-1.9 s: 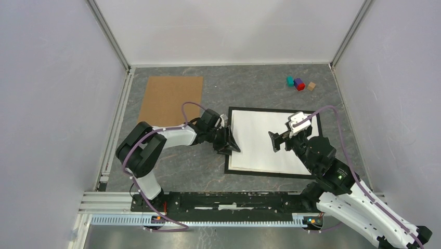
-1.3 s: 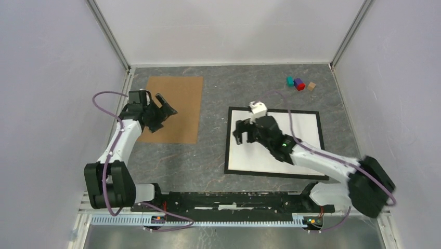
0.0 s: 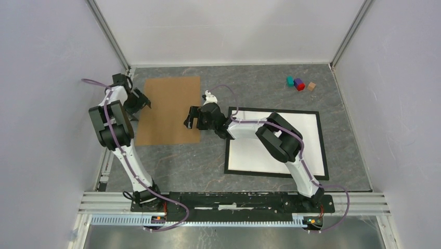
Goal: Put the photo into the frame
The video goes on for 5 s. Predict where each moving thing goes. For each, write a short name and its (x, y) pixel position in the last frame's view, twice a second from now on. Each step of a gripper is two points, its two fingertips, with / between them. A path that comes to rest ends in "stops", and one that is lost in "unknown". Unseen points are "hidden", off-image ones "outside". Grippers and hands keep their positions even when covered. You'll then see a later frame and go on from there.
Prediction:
brown backing board: (170, 110) (188, 113) (226, 118) (227, 118) (219, 117) (209, 115) (198, 114) (198, 113) (195, 113) (194, 113) (207, 117)
black picture frame: (276, 142) (276, 142) (314, 145) (314, 145) (302, 146) (290, 150) (278, 154) stops
white photo sheet: (276, 142) (276, 142) (314, 145) (314, 145) (302, 146) (290, 150) (278, 154) stops
robot's left gripper: (140, 119)/(151, 108) (156, 125)/(166, 113) (182, 140)/(191, 126) (189, 135)/(202, 125) (198, 138)/(211, 128) (161, 129)/(173, 115) (160, 98)/(171, 86) (163, 107)/(173, 96) (164, 111)/(174, 99) (158, 114)/(168, 102) (172, 124)/(183, 112)
robot's right gripper: (186, 122)/(200, 122) (194, 127)/(207, 126) (216, 128)/(231, 124) (256, 135)/(274, 131) (247, 139)/(260, 138) (219, 130)/(234, 127) (218, 109)/(232, 112) (217, 108)/(231, 113) (213, 105)/(225, 111) (208, 102)/(218, 107) (198, 104)/(207, 109)

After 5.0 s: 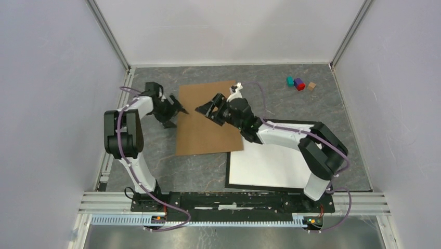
brown backing board: (208, 117) (219, 118) (218, 117) (217, 116) (218, 113) (222, 110) (223, 103) (238, 92) (251, 82) (255, 77) (248, 85)
black picture frame: (277, 154) (277, 154) (277, 154) (277, 154) (277, 154) (277, 154) (277, 154) (277, 154) (277, 154) (274, 153) (253, 141)
white photo sheet: (277, 154) (277, 154) (277, 154) (277, 154) (277, 154) (277, 154) (277, 154) (277, 154) (277, 154) (274, 153) (253, 141)
robot's left gripper: (177, 125)/(187, 113) (185, 136)/(196, 124) (192, 143)/(204, 133) (194, 144)/(205, 133) (194, 143)/(206, 133) (198, 143)/(210, 132) (197, 143)/(209, 133) (196, 141)/(208, 136) (221, 149)/(233, 148) (223, 147)/(230, 147) (202, 136)/(207, 133)
robot's right gripper: (198, 108)/(207, 113) (235, 119)/(250, 118) (252, 132)/(260, 131) (249, 128)/(254, 128) (247, 124)/(251, 123) (244, 132)/(247, 131) (248, 123)/(248, 123) (264, 81)/(264, 81) (281, 75)/(281, 75) (294, 69)/(294, 69) (287, 77)/(287, 77)

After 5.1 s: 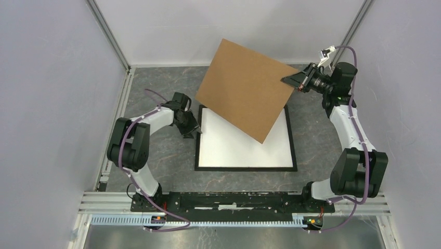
brown backing board: (245, 89) (233, 105) (223, 112) (224, 113) (224, 111) (224, 108) (231, 114) (236, 128) (239, 134) stops
robot's left gripper: (195, 137)/(202, 132) (170, 112)/(187, 105) (174, 99)/(179, 87) (184, 95)/(183, 90) (186, 95)/(186, 95) (182, 91)/(182, 91) (185, 98)/(185, 98) (195, 126)/(197, 115) (193, 129)/(199, 116) (188, 130)/(197, 117) (187, 132)/(196, 119)
robot's right gripper: (283, 79)/(283, 79) (270, 89)/(270, 89) (263, 95)/(263, 95) (264, 95)/(264, 95) (267, 96)/(270, 96) (266, 111)/(267, 112) (268, 112)/(268, 112) (273, 126)/(273, 126) (275, 130)/(275, 130) (277, 132)/(277, 132) (278, 132)/(278, 132)

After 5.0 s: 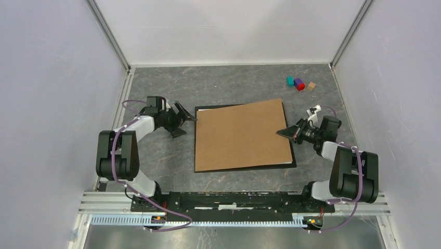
robot's left gripper: (187, 132)/(196, 119) (187, 135)/(197, 123) (188, 135)/(197, 123) (188, 135)/(198, 123) (189, 135)/(198, 123) (190, 136)/(199, 124) (195, 136)/(204, 124) stops
robot's right gripper: (278, 132)/(278, 132) (278, 131)/(278, 131) (279, 130)/(279, 130) (279, 130)/(279, 130) (280, 130)/(280, 130) (279, 130)/(279, 130) (278, 131)/(278, 131) (278, 130)/(281, 132) (280, 132)/(286, 133) (281, 133)/(287, 134) (281, 135)/(290, 137)

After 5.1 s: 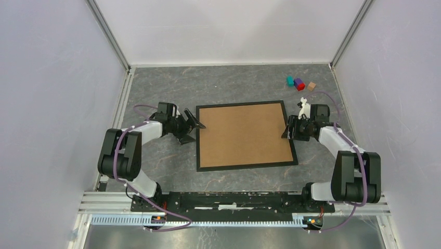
brown backing board: (245, 135) (245, 135) (245, 135) (245, 135) (242, 135) (233, 135) (224, 135) (219, 135) stops
black picture frame: (245, 135) (245, 135) (245, 135) (245, 135) (242, 135) (233, 135) (224, 135) (219, 135) stops
robot's left gripper: (195, 139)/(205, 127) (193, 137)/(204, 128) (213, 140)/(224, 134) (208, 137)/(223, 131) (225, 134)/(239, 131) (232, 145)/(241, 144) (200, 129)/(214, 125) (171, 134)/(181, 128) (172, 134)/(178, 131) stops
robot's right gripper: (282, 136)/(292, 137) (278, 126)/(288, 126) (267, 135)/(274, 135) (277, 121)/(292, 121) (279, 138)/(291, 140) (270, 143)/(278, 143) (264, 150)/(268, 150) (264, 150)/(266, 150) stops

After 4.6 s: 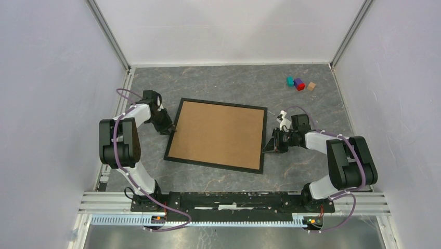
brown backing board: (218, 134) (218, 133) (218, 133) (217, 128) (224, 126) stops
black picture frame: (218, 134) (218, 133) (218, 133) (217, 128) (224, 126) stops
robot's right gripper: (262, 151)/(264, 151) (261, 150)/(263, 151) (260, 150)/(263, 151) (254, 141)/(262, 142) (266, 124)/(278, 124) (272, 129)/(280, 129) (271, 131)/(278, 131) (270, 129)/(275, 130) stops

